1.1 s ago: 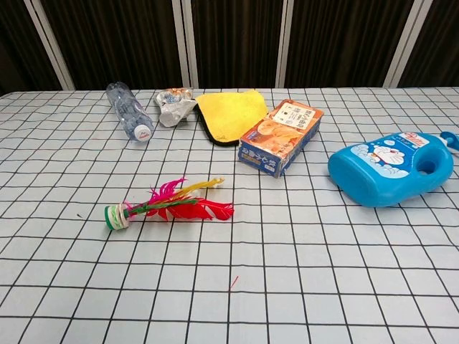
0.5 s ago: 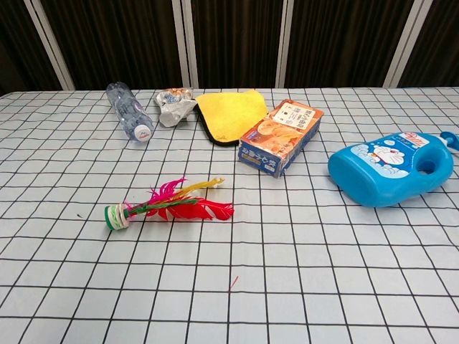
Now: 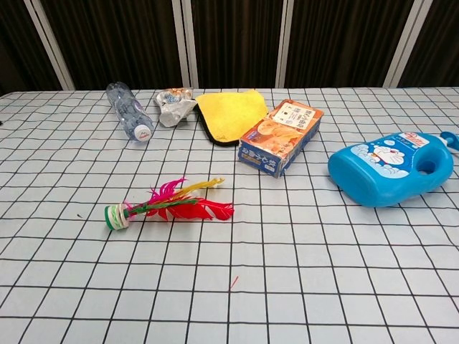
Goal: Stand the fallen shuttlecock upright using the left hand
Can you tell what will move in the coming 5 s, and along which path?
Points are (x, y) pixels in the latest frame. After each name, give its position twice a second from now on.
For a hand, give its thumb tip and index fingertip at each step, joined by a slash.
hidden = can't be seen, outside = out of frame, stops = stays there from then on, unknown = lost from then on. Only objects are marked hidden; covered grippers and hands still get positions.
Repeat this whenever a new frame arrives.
colorful feather shuttlecock: (168, 206) (168, 206) (168, 206) (168, 206) (168, 206) (169, 203) (172, 197) (149, 165) (129, 161) (110, 166) (111, 166)
left robot hand: outside (96, 196)/(119, 157) (156, 207)/(171, 177) (179, 213)/(188, 192) (182, 213)/(186, 198) (178, 206)/(180, 195) (173, 188)/(174, 181) (138, 166)/(138, 159) (110, 171)/(116, 149) (93, 199)/(116, 122) outside

